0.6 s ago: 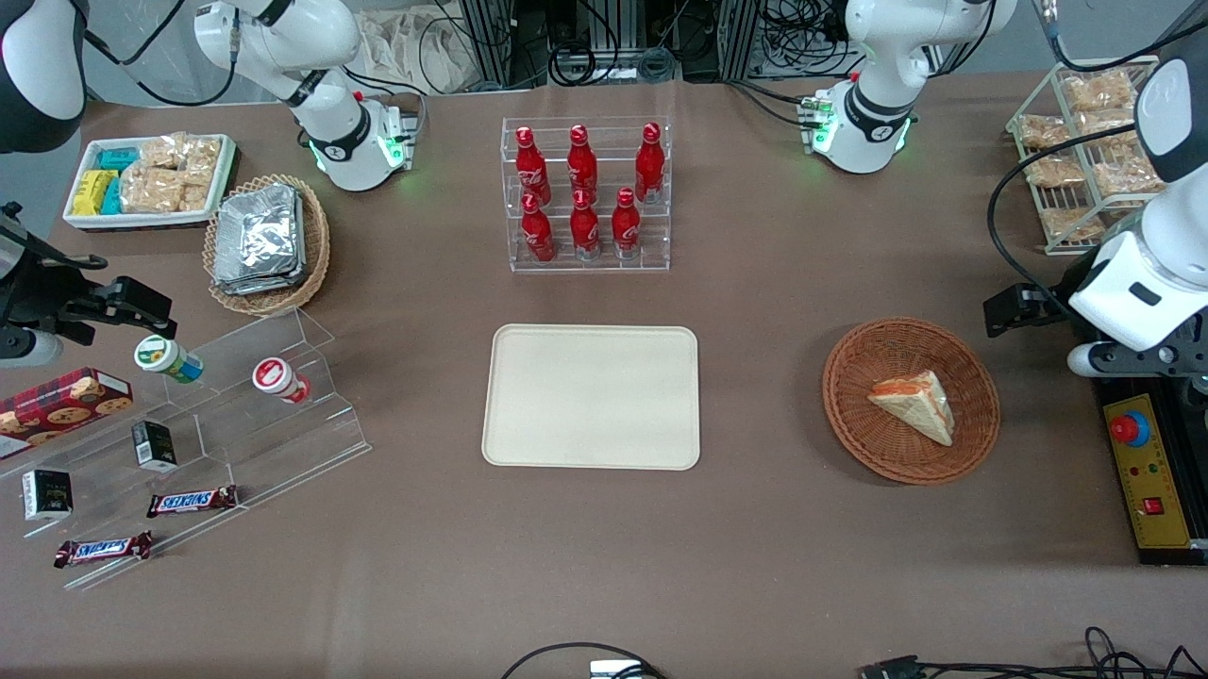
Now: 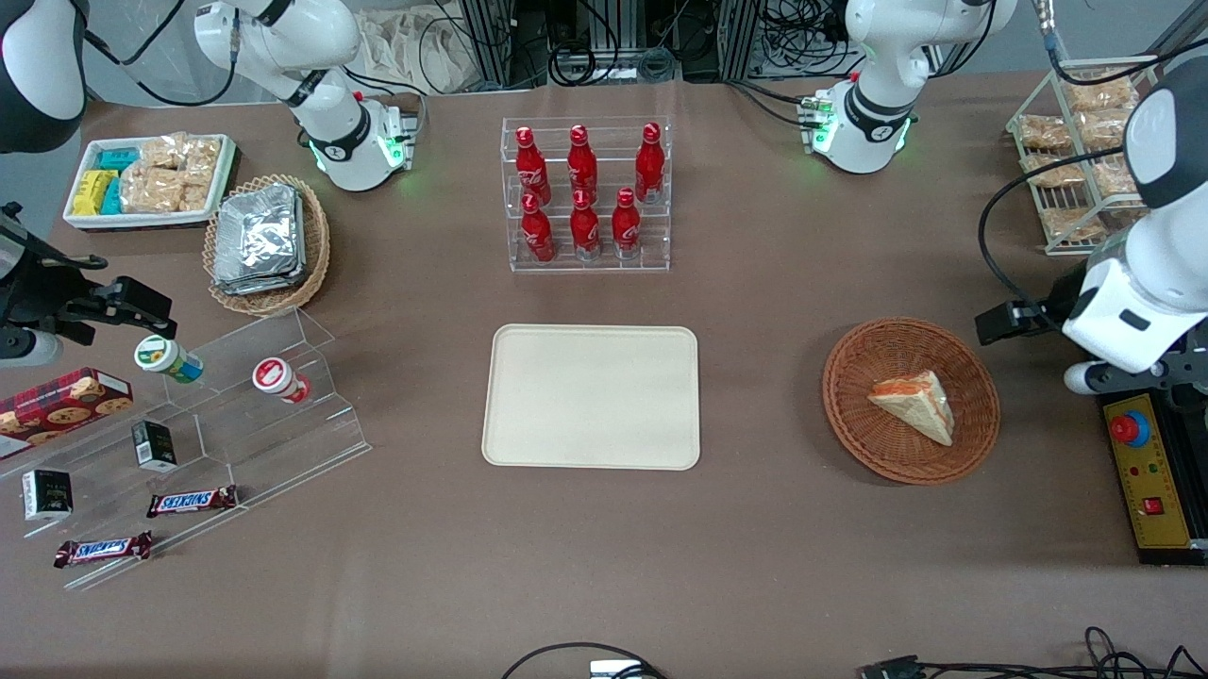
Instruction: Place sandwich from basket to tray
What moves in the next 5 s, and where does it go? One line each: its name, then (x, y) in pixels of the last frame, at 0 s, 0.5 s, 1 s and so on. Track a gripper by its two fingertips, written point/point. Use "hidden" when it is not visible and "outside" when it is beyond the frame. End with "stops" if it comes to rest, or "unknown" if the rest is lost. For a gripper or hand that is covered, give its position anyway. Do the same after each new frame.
wrapped triangular sandwich: (913, 404) (913, 404) (913, 404) (913, 404) (917, 409) (930, 407) (840, 408) (717, 415) (659, 418) stops
gripper: (986, 336)/(1061, 327) (953, 386)/(1001, 347) (924, 404)/(951, 361) (905, 411)/(929, 368) (915, 410)/(925, 390) (937, 403)/(943, 393) (866, 389)/(879, 384) (686, 400)/(698, 400) (663, 397)/(671, 398) (648, 402)/(686, 403) (717, 394)/(777, 389)

